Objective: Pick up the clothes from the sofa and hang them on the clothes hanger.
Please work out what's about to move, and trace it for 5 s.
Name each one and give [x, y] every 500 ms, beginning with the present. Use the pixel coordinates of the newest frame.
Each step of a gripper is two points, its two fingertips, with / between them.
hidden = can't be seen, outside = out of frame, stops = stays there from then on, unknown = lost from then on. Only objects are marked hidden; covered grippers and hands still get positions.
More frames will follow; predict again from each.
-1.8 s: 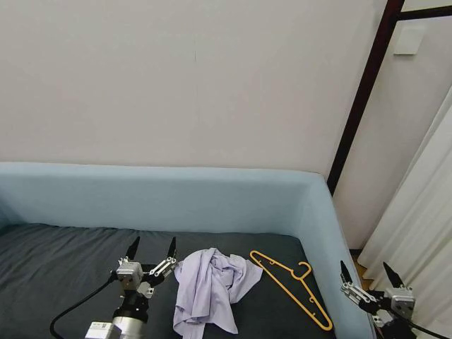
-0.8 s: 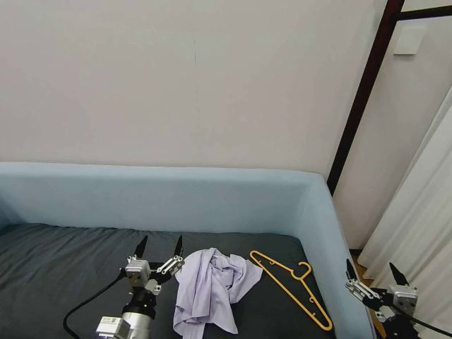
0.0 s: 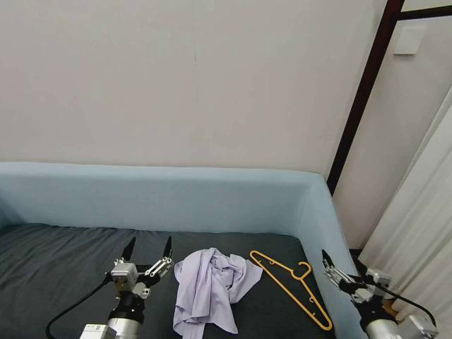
lavender shirt: [210, 287] [210, 287] [210, 287] [210, 287] [210, 287] [213, 282] [224, 265] [247, 242] [270, 222] [279, 228] [275, 256]
robot's left gripper: [136, 241]/[169, 239] [112, 254]/[145, 252] [100, 259]/[134, 256] [100, 259]/[133, 255] [102, 258]/[135, 254] [103, 255]/[136, 251] [106, 251]/[138, 246] [106, 250]/[139, 245] [101, 251]/[134, 247] stops
robot's right gripper: [354, 260]/[326, 252] [285, 260]/[269, 248] [254, 268]/[240, 255] [250, 281]/[240, 273] [245, 277]/[243, 276] [250, 255]/[250, 255] [263, 207]/[263, 207] [290, 140]/[290, 140] [311, 101]/[311, 101] [348, 64]/[348, 64] [252, 196]/[252, 196]

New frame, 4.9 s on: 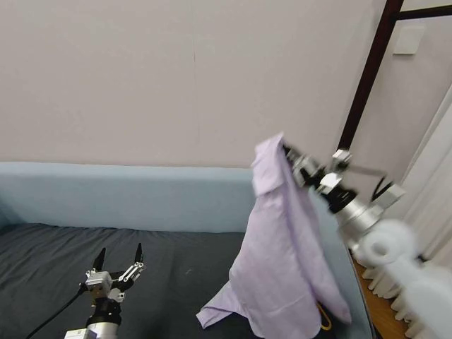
lavender shirt: [280, 252] [253, 274] [232, 291] [231, 292] [231, 292] [231, 291] [231, 290] [231, 290] [230, 291] [229, 283] [234, 257]
robot's left gripper: [106, 252]/[138, 247] [84, 258]/[119, 252] [90, 257]/[123, 251] [95, 251]/[128, 246] [95, 251]/[128, 246] [94, 253]/[127, 247] [95, 251]/[128, 246] [93, 251]/[126, 246] [94, 250]/[126, 244] [94, 248]/[127, 242] [94, 244]/[127, 239]
robot's right gripper: [270, 166]/[270, 166] [199, 246]/[199, 246] [220, 251]/[213, 251] [261, 286]/[244, 299] [269, 294]/[257, 316] [273, 287]/[261, 306] [273, 277]/[259, 294] [266, 290]/[261, 297] [264, 290]/[264, 290] [240, 242]/[240, 242] [261, 149]/[261, 149]

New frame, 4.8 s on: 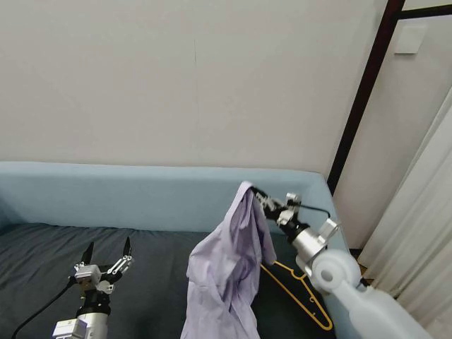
lavender shirt: [228, 272] [243, 234] [258, 196] [244, 275] [244, 273] [242, 273] [242, 273] [242, 273] [242, 273] [242, 273] [238, 266]
robot's left gripper: [94, 245]/[127, 240] [95, 242]/[127, 237] [102, 242]/[133, 237] [105, 248]/[136, 245] [99, 254]/[131, 250] stops
robot's right gripper: [254, 186]/[254, 186] [273, 90]/[273, 90] [287, 93]/[287, 93] [235, 236]/[235, 236] [211, 248]/[210, 248] [210, 263]/[202, 276] [235, 273]/[221, 296] [231, 280]/[213, 289] [224, 282]/[213, 287] [224, 282]/[224, 282] [226, 234]/[226, 234]

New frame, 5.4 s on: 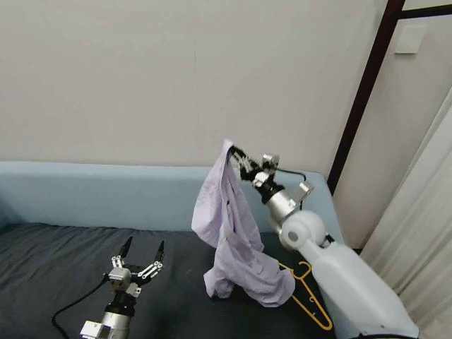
lavender shirt: [237, 237] [228, 192] [222, 182] [226, 196] [226, 198] [227, 199] [228, 198] [222, 198] [229, 238] [228, 256] [228, 257]
robot's left gripper: [131, 240]/[160, 244] [153, 230]/[179, 243] [173, 230]/[198, 247] [206, 250]/[232, 255] [219, 239]/[236, 242] [224, 241]/[227, 242] [210, 234]/[210, 234] [157, 165]/[158, 165] [173, 204]/[173, 204] [166, 231]/[176, 236] [171, 241]/[192, 253]
robot's right gripper: [232, 150]/[232, 150] [235, 79]/[235, 79] [236, 59]/[236, 59] [234, 78]/[234, 78] [234, 85]/[234, 85] [237, 85]/[237, 85] [249, 85]/[249, 85] [284, 65]/[284, 65] [267, 108]/[267, 108] [249, 140]/[249, 140] [249, 139]/[249, 139]

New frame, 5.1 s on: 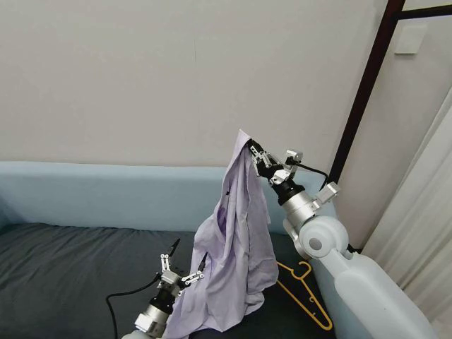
lavender shirt: [229, 257] [229, 258] [229, 259] [228, 259] [227, 259] [222, 254] [202, 213] [210, 206] [222, 273] [220, 273] [215, 276]
robot's left gripper: [171, 241]/[196, 254] [197, 234]/[223, 242] [201, 227]/[226, 231] [206, 235]/[226, 237] [210, 245]/[216, 245] [195, 239]/[195, 239] [158, 133]/[159, 133] [162, 140]/[162, 140] [179, 222]/[179, 222] [166, 226]/[166, 227] [162, 221]/[162, 221]
robot's right gripper: [249, 139]/[249, 139] [252, 141]/[252, 141] [251, 142]/[251, 142] [251, 145]/[251, 145] [251, 148]/[251, 148] [253, 149]/[253, 149] [272, 126]/[272, 126] [285, 137]/[284, 137] [268, 242]/[268, 242] [276, 262]/[271, 263] [309, 290]/[292, 294]

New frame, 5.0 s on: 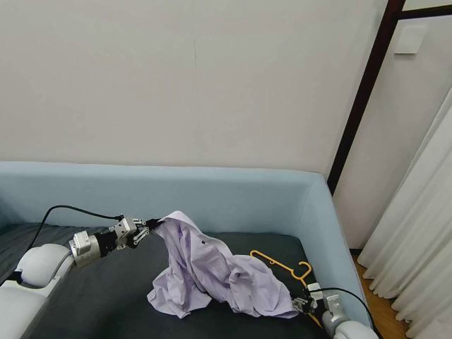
lavender shirt: [215, 276] [216, 280] [217, 279] [217, 278] [216, 278] [216, 277] [215, 276] [215, 275] [213, 273] [213, 270] [214, 266]
orange clothes hanger: [293, 287] [293, 287] [293, 287] [294, 288] [294, 279] [284, 244] [257, 234] [240, 248] [241, 245] [240, 242] [238, 239]
robot's left gripper: [162, 221]/[162, 221] [163, 218]/[163, 219] [161, 215]/[161, 215] [163, 213]/[163, 213] [163, 213]/[163, 213] [166, 212]/[166, 212] [165, 205]/[165, 205] [175, 204]/[175, 204] [181, 208]/[181, 208] [203, 229]/[203, 229] [217, 259]/[217, 259]
robot's right gripper: [309, 290]/[292, 294] [317, 285]/[296, 287] [316, 287]/[301, 287] [316, 291]/[306, 291] [310, 289]/[308, 289] [304, 246]/[303, 246] [282, 234]/[280, 236] [264, 247]/[263, 248] [276, 248]/[275, 249] [258, 249]/[256, 250] [261, 243]/[260, 244]

